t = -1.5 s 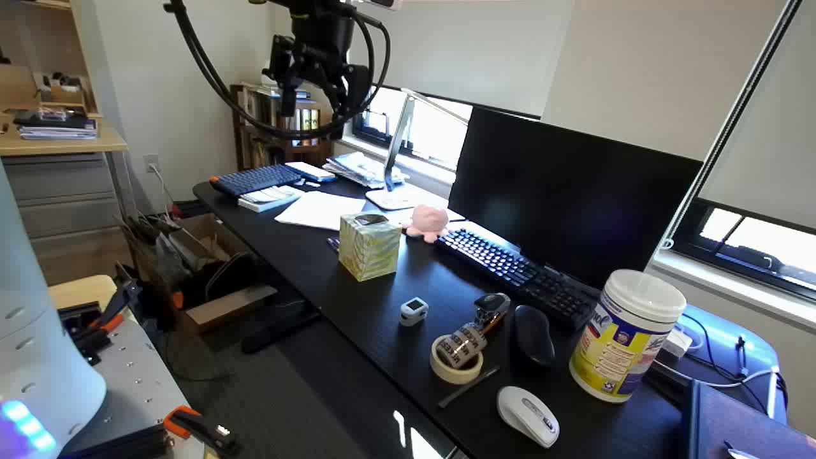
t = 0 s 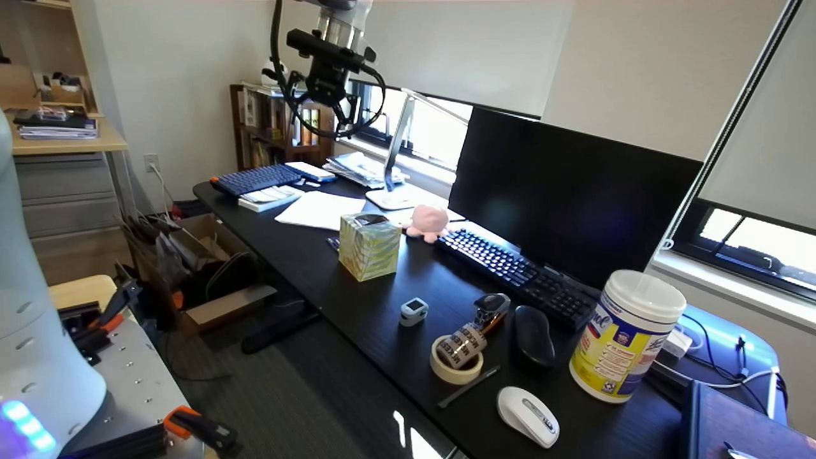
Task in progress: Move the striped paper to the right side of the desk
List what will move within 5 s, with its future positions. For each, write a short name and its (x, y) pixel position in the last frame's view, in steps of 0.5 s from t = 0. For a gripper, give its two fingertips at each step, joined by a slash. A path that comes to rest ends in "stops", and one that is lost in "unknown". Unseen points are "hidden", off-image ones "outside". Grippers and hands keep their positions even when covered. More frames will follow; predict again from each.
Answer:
gripper: (334, 140)/(297, 126) (324, 148)/(287, 135) (308, 165)/(277, 156) (310, 166)/(280, 159) (306, 172)/(276, 165) (296, 185)/(268, 176) (290, 191)/(263, 181) (283, 198)/(258, 185) (280, 202)/(256, 188) (278, 204)/(259, 193) (272, 202)/(265, 198)

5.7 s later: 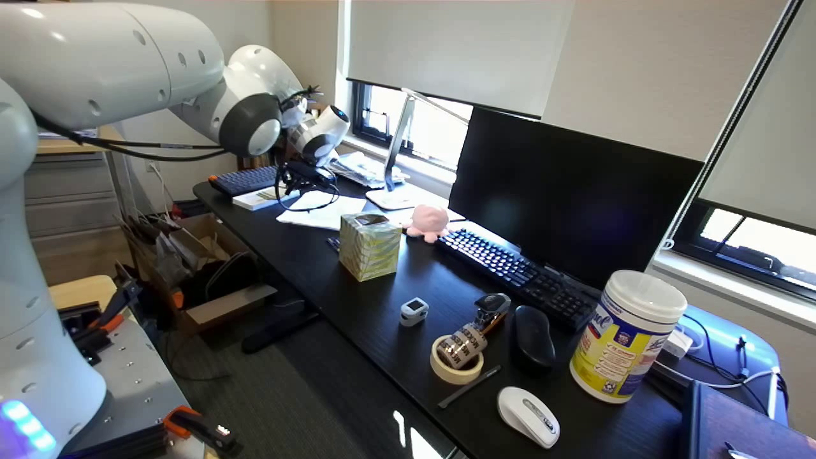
striped paper: (275, 191) (295, 179) (315, 166) (326, 170) (336, 176) (346, 182) (350, 173) (382, 175) (412, 218) (440, 269) (447, 287)
gripper: (288, 194)/(288, 194) (310, 180)/(310, 179) (324, 162)/(323, 161) (318, 158)/(317, 157) (324, 168)/(324, 168) (345, 176)/(345, 176) (347, 167)/(346, 167) (386, 162)/(386, 162) (411, 178)/(411, 178) (411, 179)/(411, 179) (413, 178)/(404, 177)

